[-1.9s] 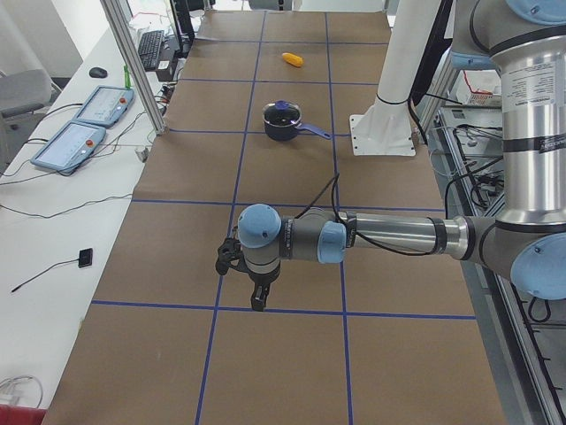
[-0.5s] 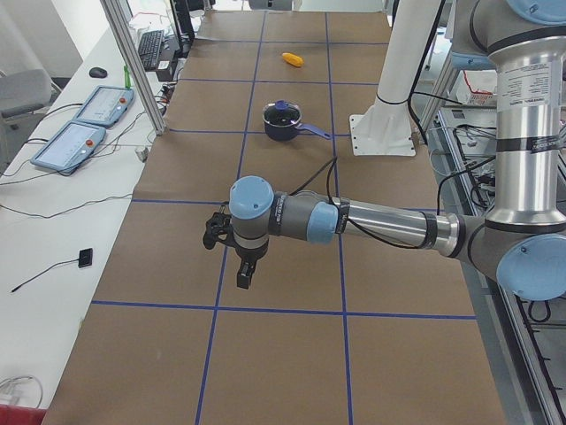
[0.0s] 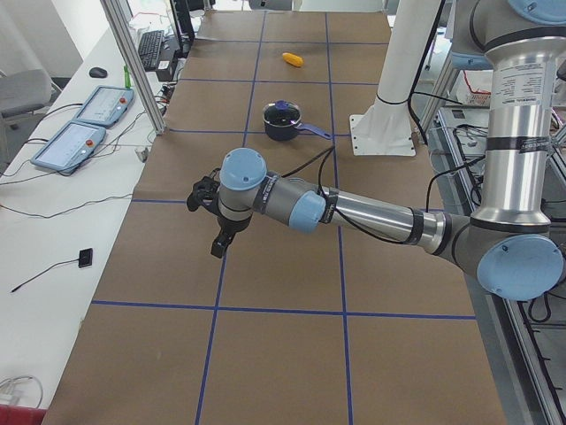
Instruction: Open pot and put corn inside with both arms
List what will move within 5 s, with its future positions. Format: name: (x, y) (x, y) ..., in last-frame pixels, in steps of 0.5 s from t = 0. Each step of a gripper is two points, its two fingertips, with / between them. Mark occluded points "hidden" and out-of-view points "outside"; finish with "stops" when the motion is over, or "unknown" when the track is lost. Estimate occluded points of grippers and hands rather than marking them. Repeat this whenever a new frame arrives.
robot's left gripper: (222, 256)/(238, 230) (214, 215)/(231, 192) (224, 172)/(234, 151) (246, 139)/(252, 121) (269, 113)/(271, 99) (281, 106)/(280, 93) (284, 109)/(283, 97) (283, 111)/(283, 99) (282, 112)/(283, 100) (281, 114)/(282, 102) (281, 114)/(281, 105)

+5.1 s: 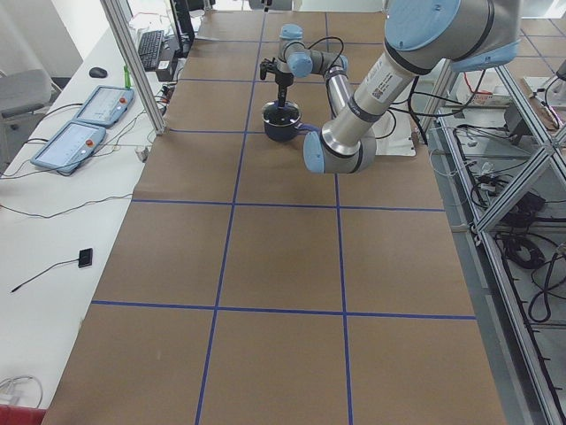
glass lid with blue knob: (280, 112) (278, 114) (275, 121) (278, 166) (281, 212) (282, 246) (281, 258) stops
robot's left gripper: (280, 114)/(281, 104) (277, 106)/(278, 96) (271, 122)/(275, 113) (259, 171)/(269, 160) (272, 216)/(282, 204) (275, 250)/(286, 237) (275, 260)/(285, 246) (273, 261)/(285, 248) (266, 260)/(281, 240) (243, 270)/(259, 248) (247, 300)/(264, 272)

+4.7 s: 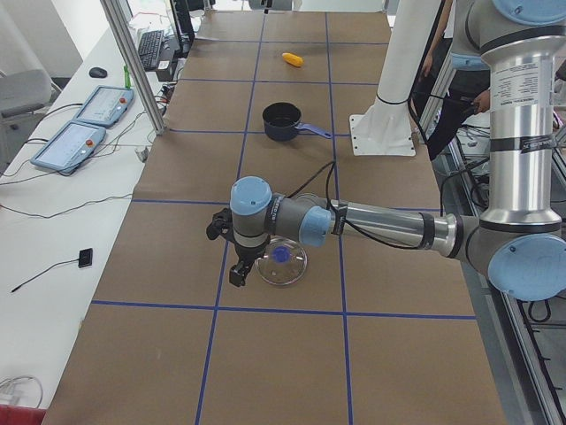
yellow corn cob: (293, 59) (293, 59) (293, 59) (293, 59) (293, 59) (292, 59) (288, 61) (281, 64) (270, 75) (275, 93) (279, 111)
robot's left gripper: (242, 283)/(259, 258) (252, 309)/(268, 279) (253, 309)/(268, 279) (252, 308)/(267, 277) (252, 307)/(267, 277) (252, 302)/(268, 272) (253, 302)/(268, 272) (256, 305)/(268, 273) stops
robot's right gripper: (266, 16)/(263, 8) (267, 19)/(265, 11) (278, 35)/(279, 26) (284, 55)/(288, 46) (285, 62)/(290, 53) (287, 64)/(291, 56) (287, 65)/(289, 61) (278, 68)/(279, 65) (264, 79)/(265, 76) (265, 97)/(266, 94) (277, 112)/(277, 108)

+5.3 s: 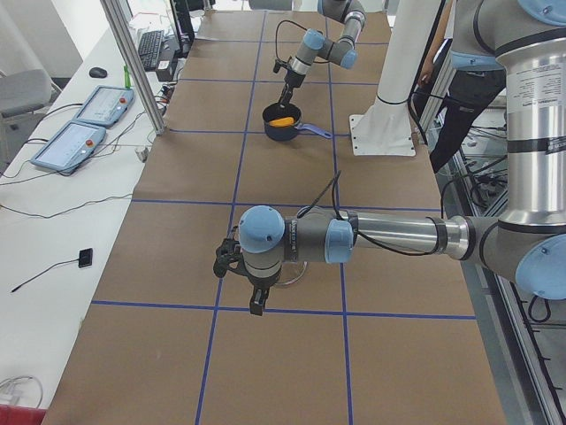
robot's right gripper: (277, 113)/(278, 107) (256, 92)/(258, 85) (239, 56)/(239, 47) (245, 24)/(242, 15) (267, 9)/(265, 0) (275, 7)/outside stops

